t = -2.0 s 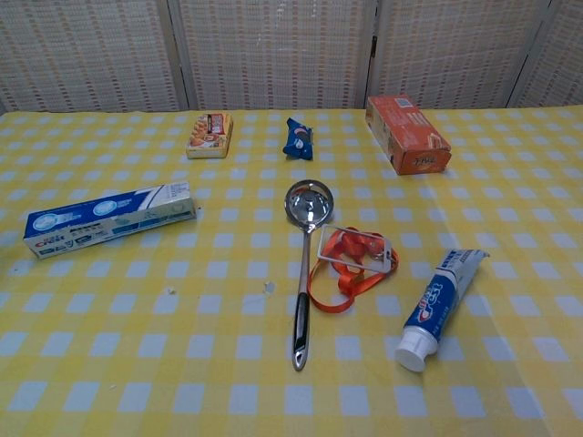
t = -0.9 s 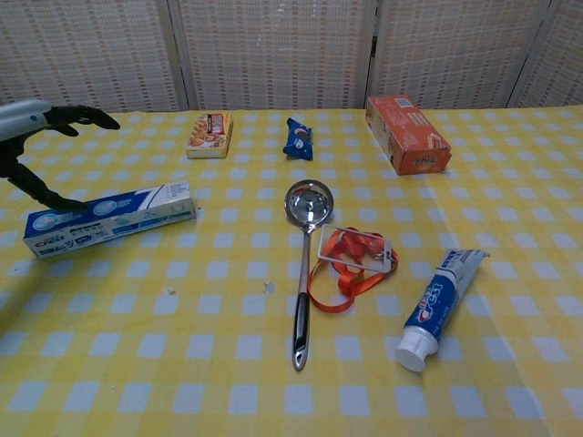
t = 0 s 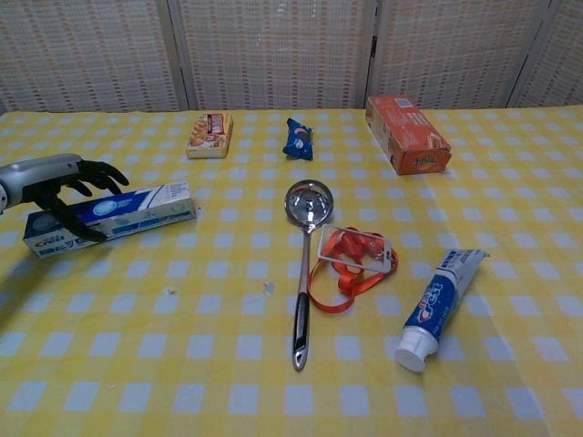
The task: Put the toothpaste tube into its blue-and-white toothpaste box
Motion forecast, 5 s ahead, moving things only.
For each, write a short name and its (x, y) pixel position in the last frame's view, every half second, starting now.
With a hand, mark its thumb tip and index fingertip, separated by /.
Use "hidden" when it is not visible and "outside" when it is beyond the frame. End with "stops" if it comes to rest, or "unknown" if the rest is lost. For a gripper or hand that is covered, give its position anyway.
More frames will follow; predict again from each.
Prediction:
blue-and-white toothpaste box: (111, 219) (109, 217) (109, 208) (96, 194) (75, 178) (60, 167) (52, 161) (42, 155) (40, 150) (58, 146) (92, 135)
toothpaste tube with white cap: (440, 306) (440, 306) (440, 306) (440, 306) (440, 306) (440, 306) (440, 306) (448, 305) (461, 264) (473, 154) (436, 25)
left robot hand: (106, 238)/(128, 184) (110, 237)/(123, 192) (112, 231)/(116, 184) (97, 222)/(103, 166) (76, 207)/(81, 148) (61, 198)/(65, 139) (53, 194)/(56, 135) (44, 189)/(45, 130) (41, 185)/(43, 125) (59, 182)/(59, 117) (91, 176)/(88, 102)
right robot hand: outside outside outside outside (558, 289)/(481, 235) (508, 330)/(429, 287) (474, 337)/(410, 308) (452, 335)/(407, 313) (454, 289)/(422, 266) (470, 161)/(453, 121) (457, 23)/(444, 11)

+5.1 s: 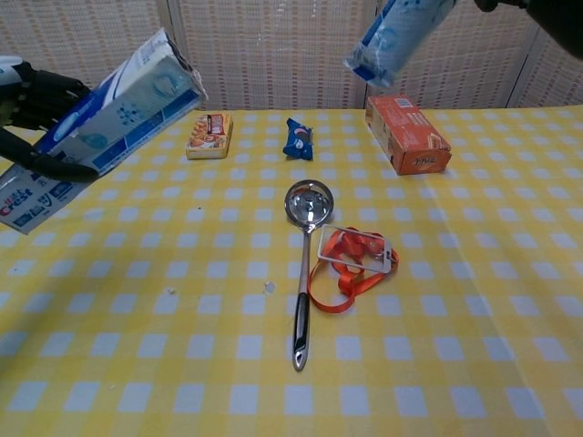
blue-and-white toothpaste box: (100, 132) (159, 145) (161, 125) (163, 121) (170, 126) (175, 130) (172, 131) (177, 136) (183, 133) (183, 120) (181, 99)
toothpaste tube with white cap: (423, 0) (351, 0) (349, 0) (347, 0) (339, 0) (325, 0) (323, 2) (306, 12) (294, 18) (278, 24) (261, 28)
left robot hand: (98, 175)/(95, 98) (155, 191)/(153, 113) (160, 171)/(153, 96) (161, 168)/(154, 92) (167, 175)/(161, 94) (171, 179)/(166, 97) (169, 179)/(164, 98) (175, 182)/(170, 102) (181, 178)/(177, 99) (180, 165)/(174, 90) (178, 143)/(170, 73)
right robot hand: (451, 0)/(435, 0) (394, 0)/(373, 0) (389, 0)/(369, 0) (384, 0)/(365, 0) (373, 0)/(356, 0) (358, 0)/(343, 0) (356, 0)/(340, 0) (341, 0)/(326, 0) (331, 0)/(316, 0) (320, 0)/(305, 0) (307, 1)/(291, 0)

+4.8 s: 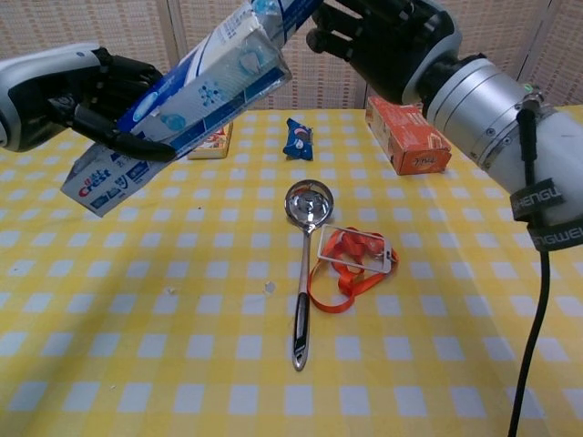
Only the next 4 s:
blue-and-white toothpaste box: (179, 108) (184, 86) (177, 76) (164, 66) (143, 77) (130, 132) (121, 178) (114, 221) (117, 252)
toothpaste tube with white cap: (271, 21) (246, 38) hidden hidden hidden hidden hidden hidden hidden
left robot hand: (176, 154)/(169, 82) (180, 126)/(171, 60) (173, 115)/(163, 52) (163, 102)/(150, 40) (143, 111)/(133, 47) (129, 167)/(125, 101) (120, 211)/(119, 149) (113, 250)/(117, 191) (114, 269)/(130, 201)
right robot hand: (313, 0)/(297, 0) (297, 2)/(283, 0) (292, 1)/(275, 0) (304, 0)/(285, 0) (344, 10)/(330, 0) (423, 100)/(398, 26) (515, 176)/(476, 72) (556, 198)/(515, 99) (560, 204)/(521, 107)

